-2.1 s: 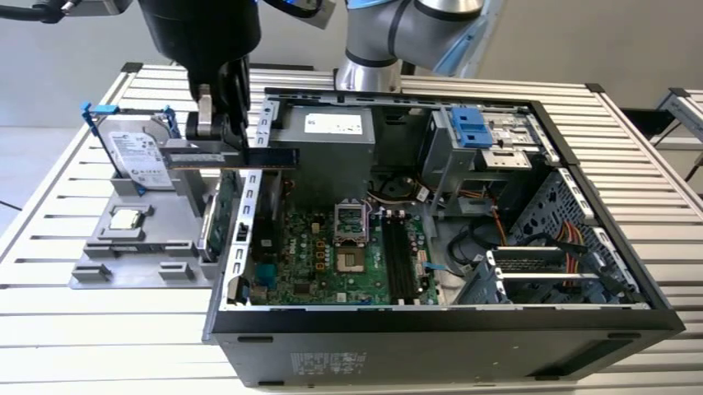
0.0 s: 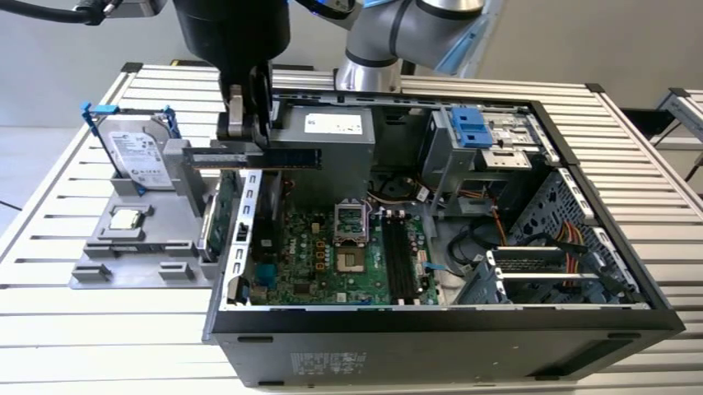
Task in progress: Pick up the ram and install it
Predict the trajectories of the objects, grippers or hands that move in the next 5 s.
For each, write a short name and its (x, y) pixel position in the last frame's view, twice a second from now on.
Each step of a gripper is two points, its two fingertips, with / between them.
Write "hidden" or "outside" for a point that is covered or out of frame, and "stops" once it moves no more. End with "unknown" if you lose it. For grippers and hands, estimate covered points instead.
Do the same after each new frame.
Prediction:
RAM stick: (253, 158) (260, 159) (266, 159) (273, 159) (282, 159) (289, 159) (294, 159) (299, 159) (303, 159) (307, 159) (311, 159)
gripper: (263, 162)/(263, 162) (269, 162)/(269, 162) (276, 162)/(276, 162) (282, 163)/(282, 163) (289, 163)/(289, 163) (298, 163)/(298, 163) (303, 163)/(303, 163) (308, 163)/(308, 163) (313, 163)/(313, 163) (316, 163)/(316, 163) (320, 163)/(320, 163)

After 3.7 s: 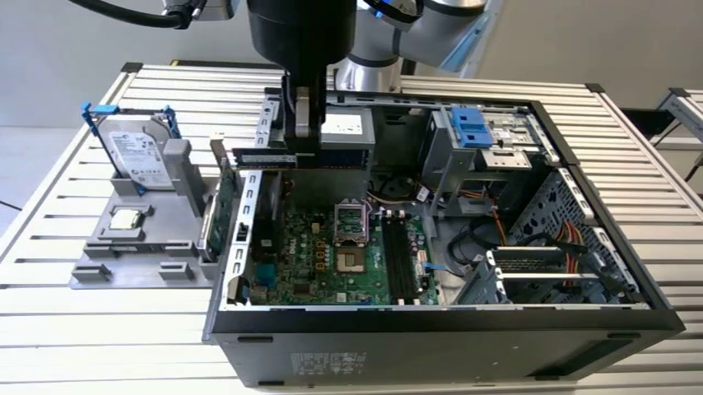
RAM stick: (301, 159) (305, 159) (308, 159) (312, 159) (315, 159) (318, 159) (322, 159) (327, 159) (332, 159) (336, 159) (342, 159)
gripper: (310, 163)/(310, 163) (314, 163)/(314, 163) (318, 163)/(318, 163) (321, 163)/(321, 163) (324, 163)/(324, 163) (327, 163)/(327, 163) (331, 163)/(331, 163) (335, 163)/(335, 163) (339, 163)/(339, 163) (343, 163)/(343, 163) (348, 164)/(348, 164)

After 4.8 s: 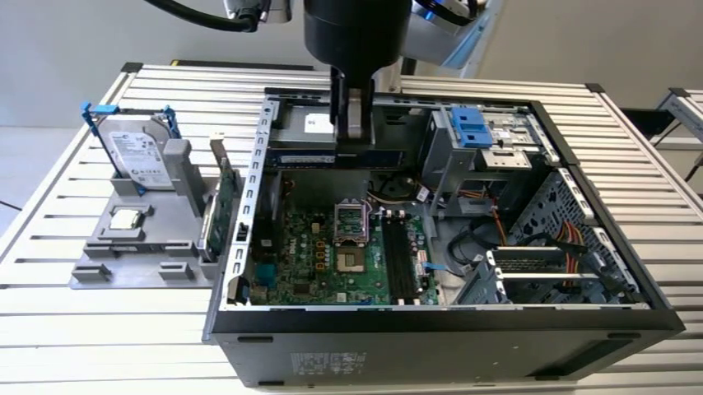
RAM stick: (339, 159) (345, 159) (351, 160) (357, 160) (362, 160) (373, 160) (384, 160) (394, 160) (403, 160) (413, 160) (423, 160)
gripper: (346, 164)/(346, 164) (351, 164)/(351, 164) (356, 164)/(356, 164) (363, 164)/(363, 164) (369, 164)/(369, 164) (378, 164)/(378, 164) (388, 164)/(388, 164) (398, 164)/(398, 164) (408, 164)/(408, 164) (418, 164)/(418, 164) (427, 164)/(427, 164)

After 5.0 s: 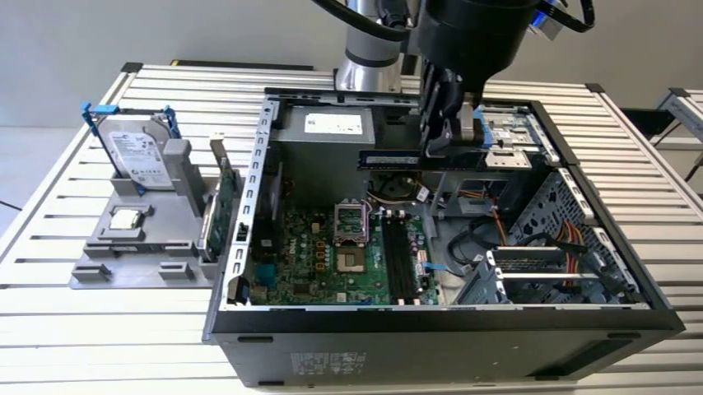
RAM stick: (423, 160) (428, 160) (434, 160) (439, 159) (445, 159) (453, 159) (459, 159) stops
gripper: (427, 164)/(427, 164) (431, 165)/(431, 165) (435, 165)/(435, 165) (441, 165)/(441, 165) (449, 165)/(449, 165) (456, 165)/(456, 165) (462, 165)/(462, 165) (468, 165)/(468, 165) stops

